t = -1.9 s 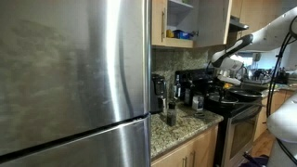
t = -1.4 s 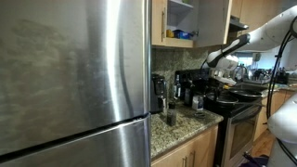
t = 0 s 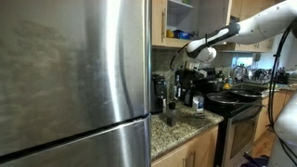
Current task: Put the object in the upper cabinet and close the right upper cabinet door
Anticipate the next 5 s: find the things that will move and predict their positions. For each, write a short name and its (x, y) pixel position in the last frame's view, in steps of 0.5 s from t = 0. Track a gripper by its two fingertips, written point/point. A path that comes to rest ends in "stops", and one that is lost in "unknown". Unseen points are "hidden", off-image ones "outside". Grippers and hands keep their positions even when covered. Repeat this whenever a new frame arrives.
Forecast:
gripper: (184, 94)/(183, 95) (176, 88)/(173, 89) (173, 98)/(168, 101) (173, 99)/(167, 102) (174, 102)/(169, 104) (176, 103)/(169, 106) (176, 103)/(170, 106) (176, 104)/(173, 106) (178, 105)/(175, 107) (178, 102)/(173, 106) (175, 101)/(170, 104)

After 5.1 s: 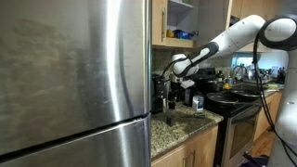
gripper: (177, 102)/(171, 105) (179, 100)/(173, 103) (177, 98)/(171, 102) (175, 95)/(168, 98) (176, 107)/(169, 110) (174, 110)/(169, 112) (175, 108)/(171, 110) (174, 94)/(173, 94) (178, 91)/(173, 93) (176, 96)/(168, 98) (177, 102)/(169, 104)

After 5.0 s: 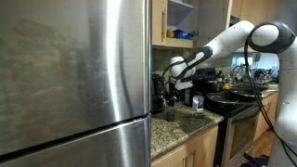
pepper grinder with black cap: (170, 110) (170, 110) (170, 110) (172, 101) (177, 83) (182, 68) (188, 48) (191, 34) (188, 26) (182, 24) (180, 23)
gripper: (177, 102)/(169, 104) (176, 103)/(168, 105) (174, 104)/(169, 106) (174, 94)/(169, 95) (181, 70)/(176, 72) (185, 60)/(179, 62) (200, 30)/(193, 30) (202, 25)/(194, 23) (197, 20)/(191, 16) (194, 17)/(189, 12) (188, 20)/(184, 15)

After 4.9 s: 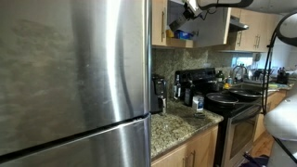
pepper grinder with black cap: (179, 22) (182, 24) (178, 21) (173, 29) (169, 32) hidden hidden hidden hidden hidden hidden
gripper: (188, 20)/(184, 14) (192, 21)/(187, 16) (187, 17)/(183, 12) (183, 25)/(178, 20) (176, 30)/(172, 25) (171, 37)/(167, 33) (175, 42)/(171, 38) (175, 34)/(171, 29) (175, 29)/(171, 23) (172, 29)/(169, 23) (170, 34)/(167, 28)

